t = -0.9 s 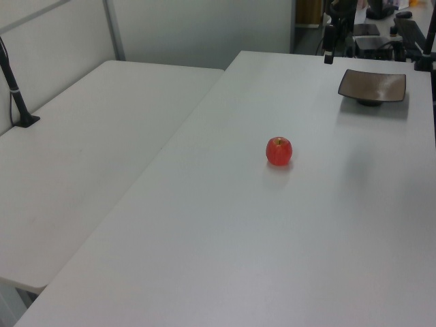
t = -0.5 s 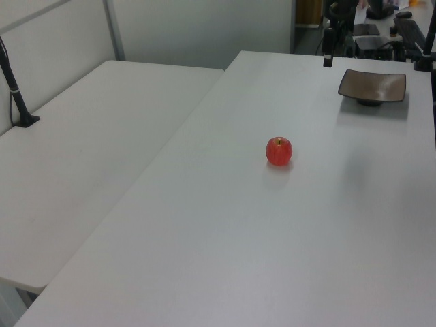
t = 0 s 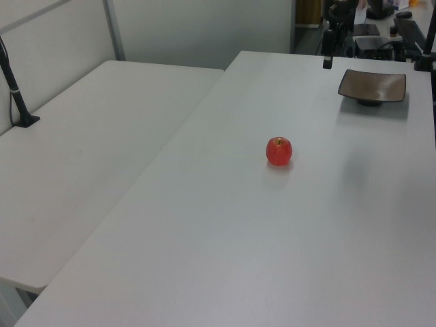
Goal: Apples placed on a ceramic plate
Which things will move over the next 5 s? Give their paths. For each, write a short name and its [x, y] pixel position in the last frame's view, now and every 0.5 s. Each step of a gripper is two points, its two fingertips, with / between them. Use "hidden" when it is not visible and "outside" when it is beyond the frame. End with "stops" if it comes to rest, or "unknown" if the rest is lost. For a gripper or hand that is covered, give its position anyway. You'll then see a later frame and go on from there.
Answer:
red apple: [279, 151] [279, 151] [279, 151] [279, 151] [279, 151] [279, 151] [278, 151] [275, 135] [295, 105] [324, 83] [363, 76]
gripper: [336, 57]/[327, 69] [314, 74]/[301, 84] [296, 103]/[283, 115] [290, 123]/[277, 136] [288, 133]/[276, 147] [284, 137]/[272, 151] [282, 143]/[274, 153] [279, 129]/[270, 139] [292, 93]/[282, 102] [325, 73]/[318, 83] [367, 67]/[362, 77]

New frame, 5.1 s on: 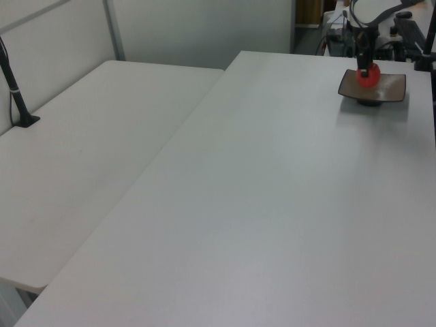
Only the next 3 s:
red apple: [368, 75] [373, 82] [375, 87] stops
gripper: [370, 67]/[365, 77] [373, 75]/[370, 85] [373, 74]/[369, 87] [372, 71]/[367, 85] [363, 56]/[356, 71] [345, 52]/[336, 64] [333, 61]/[322, 74]

